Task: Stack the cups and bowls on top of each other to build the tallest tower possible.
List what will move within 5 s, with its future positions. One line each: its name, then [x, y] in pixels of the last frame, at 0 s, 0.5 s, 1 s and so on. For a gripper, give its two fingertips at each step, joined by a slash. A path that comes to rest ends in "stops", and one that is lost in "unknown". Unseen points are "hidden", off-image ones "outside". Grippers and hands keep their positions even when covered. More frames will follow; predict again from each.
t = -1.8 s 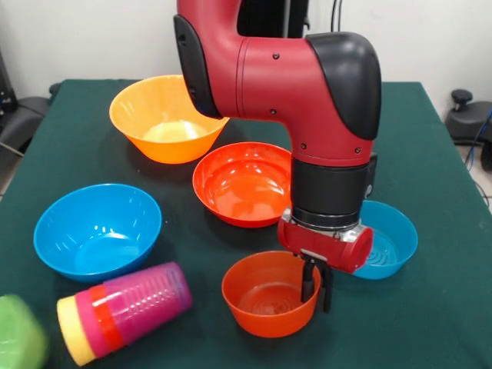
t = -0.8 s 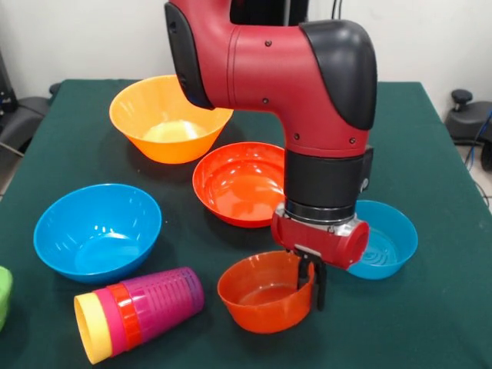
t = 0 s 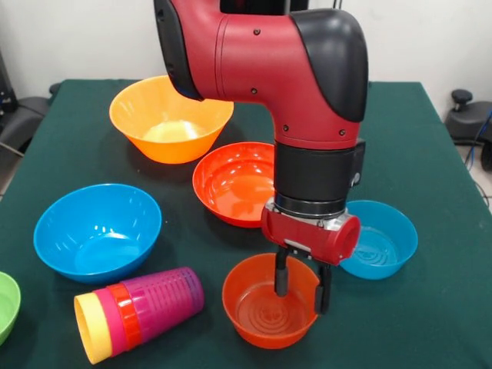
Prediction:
gripper: [317, 310]/[288, 297] [307, 304]/[278, 290] [252, 289]/[225, 275] [126, 264]/[110, 248] outside outside [84, 230]/[76, 228] [159, 229]/[144, 230] [176, 226]/[162, 229] [183, 212]/[171, 217] [189, 194]/[177, 203]

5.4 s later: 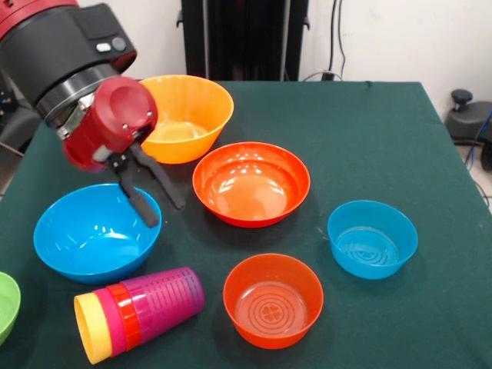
gripper: [180, 208]/[162, 219] [140, 229]/[118, 239] [97, 234]/[77, 242] [85, 247]/[68, 257] [112, 251]/[94, 265] [106, 262]/[87, 275] [61, 278]/[43, 293] [68, 284]/[49, 301] [85, 284]/[68, 301] [96, 278]/[78, 296] [109, 270]/[92, 288]

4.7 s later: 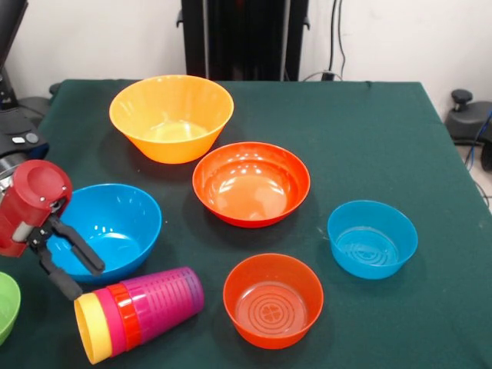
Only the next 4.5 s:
gripper: [100, 274]/[83, 292] [111, 269]/[93, 288] [120, 263]/[103, 282] [114, 260]/[96, 278] [73, 272]/[52, 288] [22, 290]/outside [27, 289]/[1, 306] [56, 278]/[30, 296] [81, 257]/[56, 276] [94, 260]/[69, 279]

